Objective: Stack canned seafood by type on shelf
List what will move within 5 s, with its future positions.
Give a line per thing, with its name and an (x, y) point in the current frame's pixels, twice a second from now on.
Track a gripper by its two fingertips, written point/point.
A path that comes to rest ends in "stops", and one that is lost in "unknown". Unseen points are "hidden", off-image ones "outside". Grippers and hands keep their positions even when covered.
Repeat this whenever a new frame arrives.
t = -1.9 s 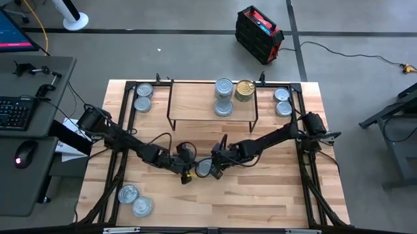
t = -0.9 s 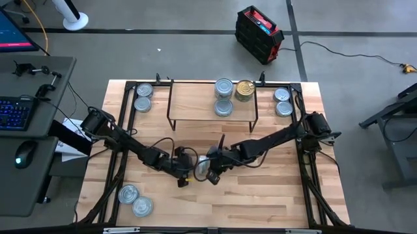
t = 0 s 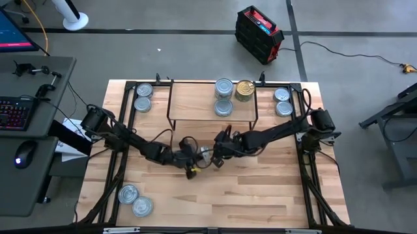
silver can with pale label: (205, 155) (208, 156) (210, 156) (208, 157) (207, 158) (223, 138) (219, 113) (219, 106) (224, 106) (227, 105) (227, 105)
robot's left gripper: (202, 159)/(202, 159) (206, 166)/(206, 166) (193, 162)/(193, 162) (193, 161)/(193, 161) (191, 163)/(191, 163) (181, 144)/(181, 144) stops
robot's right gripper: (219, 149)/(219, 149) (219, 146)/(219, 146) (205, 160)/(208, 154) (205, 160)/(211, 148) (207, 160)/(210, 155) (223, 149)/(226, 145) (225, 108)/(229, 107) (226, 103)/(228, 104) (227, 103)/(230, 106) stops

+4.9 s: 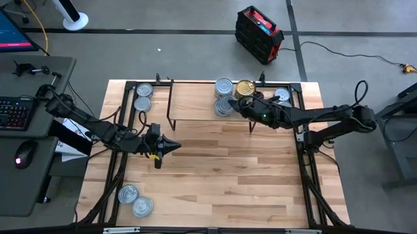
silver can with pale label: (142, 207) (142, 207) (142, 207) (142, 207) (142, 207) (142, 207) (155, 201) (168, 196) (181, 191) (192, 174) (197, 174)
robot's left gripper: (181, 145)/(181, 145) (181, 145)/(181, 145) (182, 143)/(182, 144) (182, 144)/(182, 144) (179, 146)/(179, 146) (171, 180)/(171, 180) (144, 219)/(144, 219) (145, 209)/(145, 209) (188, 187)/(188, 187) (201, 173)/(201, 173) (183, 178)/(183, 178)
robot's right gripper: (228, 101)/(233, 105) (227, 97)/(233, 103) (222, 101)/(229, 106) (226, 101)/(235, 105) (229, 105)/(239, 105) (232, 148)/(240, 141) (233, 170)/(233, 169) (233, 170)/(233, 170) (236, 169)/(236, 169) (238, 168)/(238, 168) (218, 180)/(218, 180)

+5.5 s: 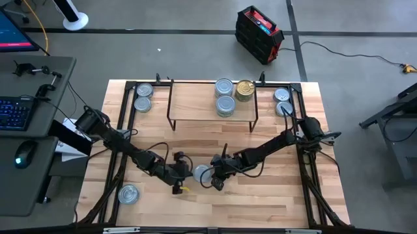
silver can with pale label: (203, 174) (208, 173) (210, 172) (209, 172) (209, 172) (208, 172) (208, 172) (208, 172) (208, 172) (207, 172) (212, 161)
robot's left gripper: (192, 175)/(192, 175) (200, 175)/(200, 175) (203, 175)/(203, 175) (200, 176)/(200, 176) (203, 177)/(203, 177) (208, 177)/(208, 177) (206, 179)/(206, 179) (192, 163)/(192, 163) (193, 160)/(193, 160) (193, 163)/(193, 163) (191, 166)/(191, 166)
robot's right gripper: (213, 176)/(213, 176) (223, 172)/(223, 172) (217, 166)/(217, 166) (211, 167)/(211, 167) (209, 167)/(209, 167) (207, 167)/(207, 167) (209, 161)/(209, 161) (204, 177)/(205, 169) (207, 175)/(209, 164) (209, 176)/(211, 166) (214, 171)/(215, 166)

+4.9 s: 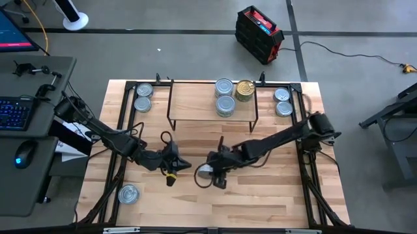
silver can with pale label: (207, 172) (233, 120) (237, 81) (226, 80) (224, 82) stops
robot's left gripper: (191, 166)/(191, 166) (189, 166)/(189, 166) (187, 168)/(187, 168) (184, 172)/(184, 172) (184, 170)/(184, 170) (184, 170)/(184, 170) (185, 170)/(185, 170) (184, 170)/(184, 170) (185, 170)/(185, 170) (187, 166)/(187, 166) (187, 165)/(187, 165)
robot's right gripper: (210, 174)/(211, 169) (234, 125)/(237, 121) (236, 79)/(239, 81) (223, 82)/(226, 85) (224, 83)/(227, 85) (223, 84)/(231, 88) (224, 84)/(232, 87) (226, 85)/(235, 89) (244, 105)/(254, 105) (270, 153)/(281, 148) (285, 129)/(294, 130)

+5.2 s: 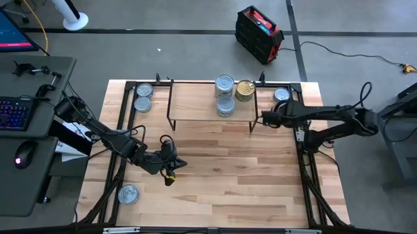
silver can with green label: (283, 109) (283, 109) (283, 109) (283, 109) (282, 114) (278, 125) (271, 140) (249, 157) (212, 171) (197, 176) (195, 176)
robot's left gripper: (187, 164)/(187, 164) (187, 164)/(187, 164) (187, 164)/(187, 164) (187, 164)/(187, 164) (187, 164)/(187, 164) (187, 164)/(187, 164) (187, 164)/(187, 164) (187, 164)/(187, 164) (187, 165)/(187, 165) (190, 168)/(190, 168) (189, 176)/(189, 177)
robot's right gripper: (286, 116)/(292, 118) (287, 107)/(288, 107) (287, 111)/(287, 111) (287, 113)/(287, 113) (287, 122)/(287, 122) (279, 131)/(279, 131) (274, 144)/(274, 144) (255, 160)/(255, 160) (219, 172)/(219, 172) (203, 169)/(203, 169) (214, 177)/(214, 177)

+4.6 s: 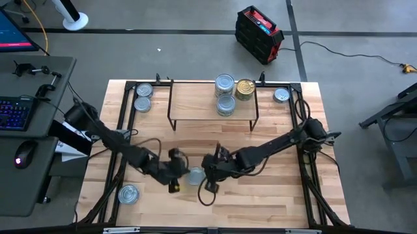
silver can with green label: (195, 176) (195, 176) (195, 176) (193, 176) (192, 177) (194, 175) (193, 175) (192, 177) (192, 176) (196, 174) (222, 116)
robot's left gripper: (190, 172)/(190, 172) (189, 178)/(189, 178) (188, 176)/(188, 176) (186, 176)/(186, 176) (184, 176)/(184, 176) (182, 175)/(182, 175) (181, 174)/(181, 174) (181, 174)/(181, 174) (181, 174)/(181, 174) (175, 178)/(175, 178) (180, 152)/(180, 153)
robot's right gripper: (206, 170)/(206, 170) (213, 178)/(213, 178) (210, 172)/(210, 172) (204, 174)/(204, 174) (193, 175)/(193, 175) (191, 173)/(191, 173) (186, 167)/(186, 164) (200, 175)/(195, 163) (200, 179)/(193, 169) (200, 177)/(198, 172) (223, 123)/(224, 117)

